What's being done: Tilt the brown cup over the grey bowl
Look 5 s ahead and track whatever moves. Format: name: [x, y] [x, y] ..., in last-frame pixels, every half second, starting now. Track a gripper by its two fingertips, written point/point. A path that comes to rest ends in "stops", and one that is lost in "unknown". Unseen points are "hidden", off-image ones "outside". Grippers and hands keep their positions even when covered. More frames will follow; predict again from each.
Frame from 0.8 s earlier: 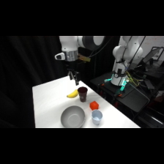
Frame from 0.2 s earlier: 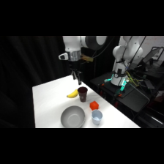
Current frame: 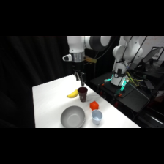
brown cup: [83, 94] [83, 94] [83, 94] [82, 94] [80, 90] [77, 83] [75, 90] [74, 111] [74, 111] [74, 106] [71, 105]
gripper: [77, 80]/[82, 85] [82, 86]/[87, 92] [82, 91]/[87, 98] [83, 95]/[85, 98] [81, 93]/[81, 94] [78, 81]/[79, 81] [78, 86]/[78, 87] [76, 105]/[77, 106] [73, 106]/[73, 106] [73, 94]/[73, 93] [70, 95]/[70, 94]

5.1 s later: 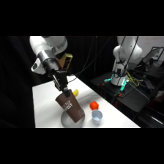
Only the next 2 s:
brown cup: [70, 106] [68, 94] [69, 89] [73, 90] [76, 93]
gripper: [69, 96]/[69, 96] [68, 89]/[68, 89] [70, 84]/[70, 84] [75, 89]/[75, 90] [77, 93]/[78, 93]

